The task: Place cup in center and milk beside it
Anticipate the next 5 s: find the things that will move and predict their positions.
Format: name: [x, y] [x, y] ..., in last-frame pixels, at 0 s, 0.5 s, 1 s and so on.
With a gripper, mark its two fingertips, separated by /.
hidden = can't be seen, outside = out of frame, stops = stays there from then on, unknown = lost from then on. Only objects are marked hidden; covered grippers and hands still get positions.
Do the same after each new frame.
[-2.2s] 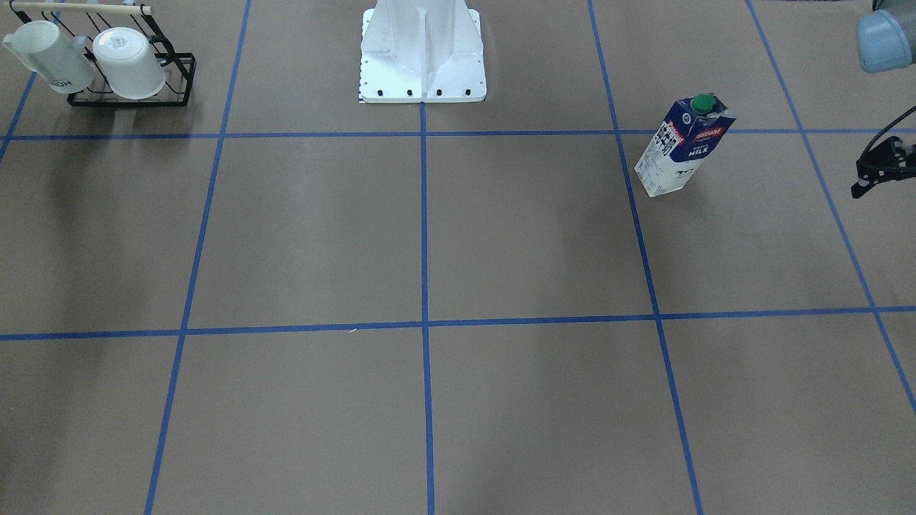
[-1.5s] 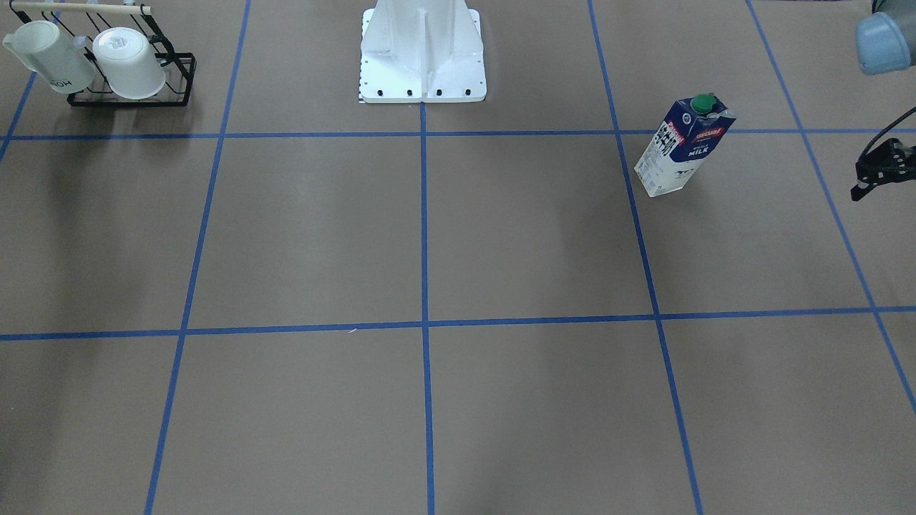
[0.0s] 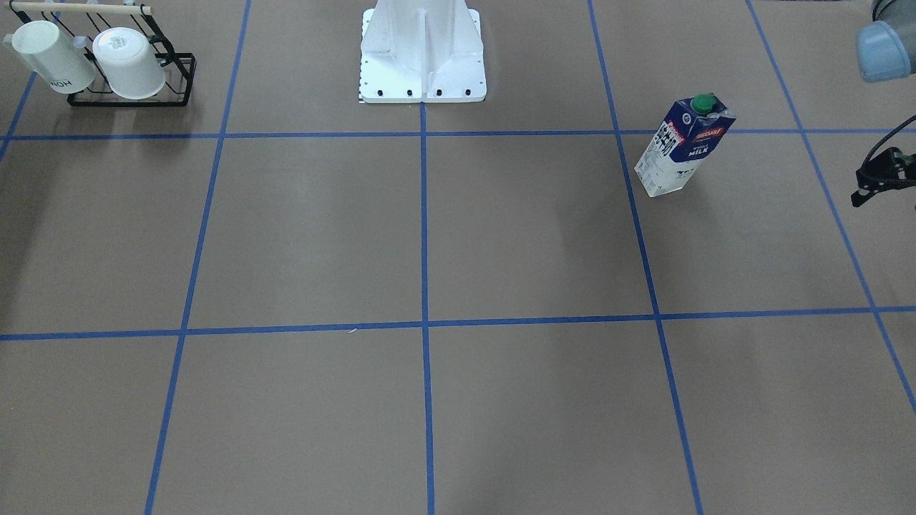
white mug with dark interior: hidden hidden hidden hidden hidden hidden hidden [34, 276] [163, 276] [292, 276] [419, 276]
robot's right gripper: outside outside outside outside outside outside outside outside [235, 261]/[233, 260] [334, 254]/[332, 254] [388, 278]/[386, 280]

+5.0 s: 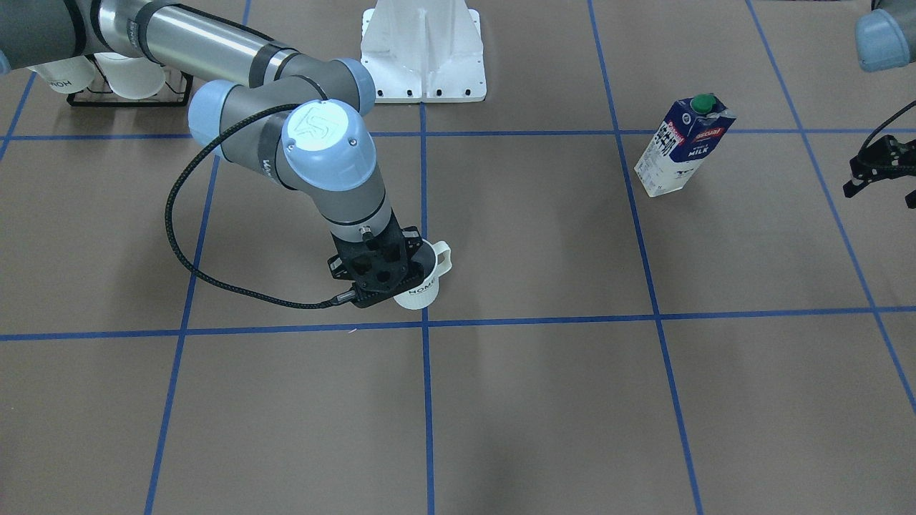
white mug with dark interior: [419, 276] [425, 284] [429, 292] stops
robot's left gripper: [907, 203]/[849, 193] [906, 203]/[848, 192] [904, 204]/[846, 193] [844, 179]/[795, 176] [762, 127]/[720, 137] [732, 98]/[690, 110] [728, 101]/[685, 114] [725, 112]/[681, 125] [722, 122]/[679, 135] [716, 129]/[683, 139] [706, 133]/[680, 140]
robot's right gripper: [388, 278]/[385, 279] [402, 291]/[399, 292] [420, 286]/[400, 296] [418, 290]/[362, 316] [349, 312]/[290, 334] [321, 319]/[262, 338] [297, 319]/[239, 339] [262, 296]/[203, 316] [256, 295]/[197, 315] [256, 295]/[197, 314] [245, 296]/[185, 316]

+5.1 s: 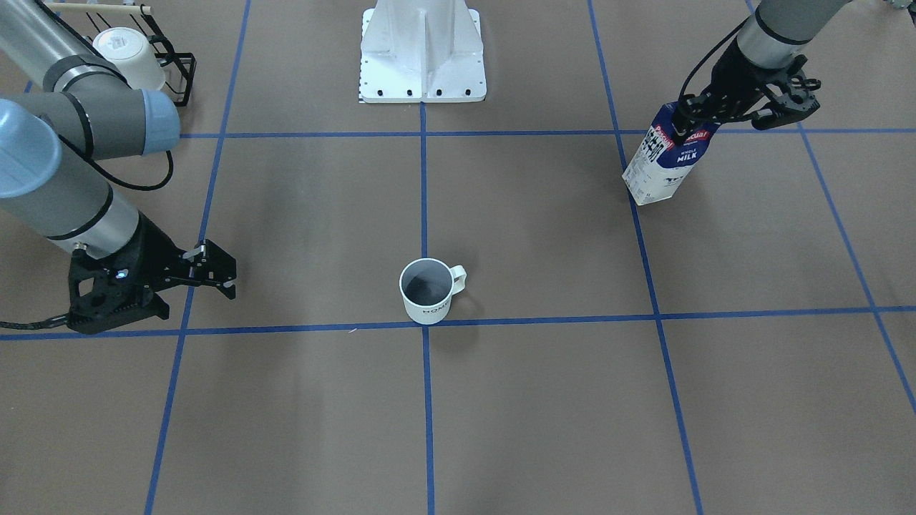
blue and white milk carton: [668, 154] [633, 222] [589, 284] [550, 303] [511, 322] [494, 330] stops
robot's left gripper: [702, 137]/[676, 143] [670, 200]/[640, 204] [613, 283]/[576, 284] [553, 326]/[514, 327] [523, 323]/[484, 324] [526, 312]/[464, 315] [592, 294]/[527, 295] [787, 239]/[723, 231] [858, 180]/[797, 174] [878, 163]/[818, 157] [877, 163]/[817, 156]
robot's right gripper: [229, 294]/[168, 313] [101, 241]/[36, 255] [34, 210]/outside [11, 206]/outside [9, 206]/outside [11, 207]/outside [12, 207]/outside [12, 209]/outside [8, 212]/outside outside outside

